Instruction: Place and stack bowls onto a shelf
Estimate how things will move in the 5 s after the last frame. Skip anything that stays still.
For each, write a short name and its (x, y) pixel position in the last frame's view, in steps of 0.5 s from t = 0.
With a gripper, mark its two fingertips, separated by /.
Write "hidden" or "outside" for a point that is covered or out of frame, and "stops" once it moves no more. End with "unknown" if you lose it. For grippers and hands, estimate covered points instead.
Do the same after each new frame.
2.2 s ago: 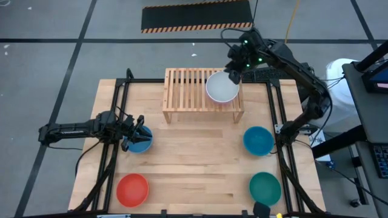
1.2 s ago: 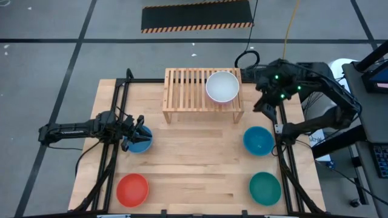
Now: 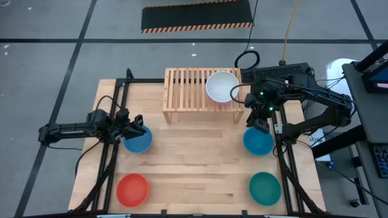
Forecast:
robot's left gripper: (146, 133)/(144, 135) (145, 133)/(142, 135) (143, 128)/(143, 128) (133, 131)/(133, 132) (140, 133)/(139, 135) (143, 140)/(142, 143) (136, 142)/(136, 146) (136, 149)/(135, 153) (138, 150)/(137, 155) stops
robot's right gripper: (246, 126)/(246, 123) (243, 125)/(243, 121) (243, 125)/(243, 121) (241, 124)/(240, 120) stops

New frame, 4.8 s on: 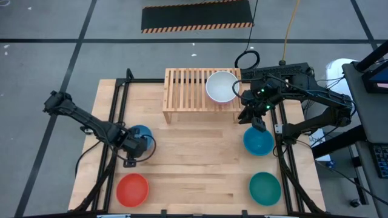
light blue bowl: (138, 139) (138, 139) (138, 139) (138, 139) (138, 139) (135, 134) (134, 116) (146, 98) (165, 88) (175, 85) (178, 84)
robot's left gripper: (140, 150)/(140, 154) (140, 151)/(140, 155) (141, 151)/(140, 155) (141, 151)/(140, 155) (140, 153)/(140, 154) (135, 149)/(135, 149) (133, 133)/(132, 133) (145, 114)/(145, 114) (165, 101)/(165, 101) (175, 99)/(175, 99) (176, 97)/(176, 97)

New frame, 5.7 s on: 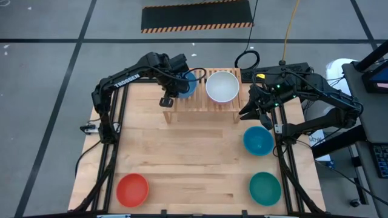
robot's left gripper: (178, 96)/(178, 97) (177, 95)/(177, 97) (177, 94)/(177, 96) (177, 95)/(176, 96) (175, 92)/(175, 94) (163, 89)/(163, 91) (148, 106)/(147, 108) (139, 124)/(139, 127) (126, 145)/(126, 147) (125, 154)/(126, 156) (121, 164)/(121, 165)

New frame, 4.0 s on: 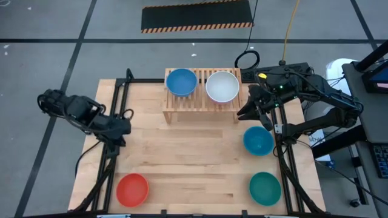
robot's left gripper: (126, 145)/(126, 147) (125, 154)/(126, 156) (121, 164)/(121, 165) (123, 170)/(123, 172) (125, 169)/(125, 170) (127, 167)/(127, 171) (128, 174)/(127, 177) (132, 177)/(132, 180) (132, 176)/(132, 178) (132, 179)/(132, 179) (132, 174)/(132, 175)

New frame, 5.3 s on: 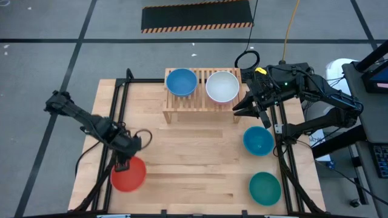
red bowl: (128, 174) (137, 144) (155, 122) (168, 96) (176, 80) (174, 75) (175, 76) (172, 76) (170, 76) (174, 78) (176, 75)
robot's left gripper: (131, 159)/(131, 159) (135, 130)/(135, 130) (153, 108)/(153, 109) (162, 82)/(162, 82) (168, 69)/(168, 70) (167, 66)/(167, 66) (168, 67)/(168, 67) (165, 67)/(165, 67) (163, 67)/(163, 68) (168, 68)/(168, 68) (170, 64)/(170, 64)

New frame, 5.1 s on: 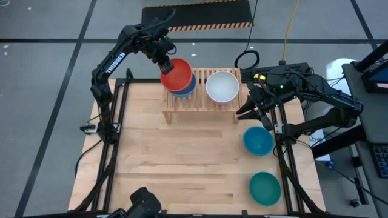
robot's left gripper: (169, 64)/(169, 64) (169, 66)/(169, 66) (170, 69)/(170, 69) (170, 69)/(171, 70) (172, 71)/(173, 72) (170, 69)/(171, 70) (171, 68)/(171, 69) (170, 68)/(170, 69) (168, 68)/(169, 69) (171, 70)/(171, 71) (172, 70)/(172, 72)

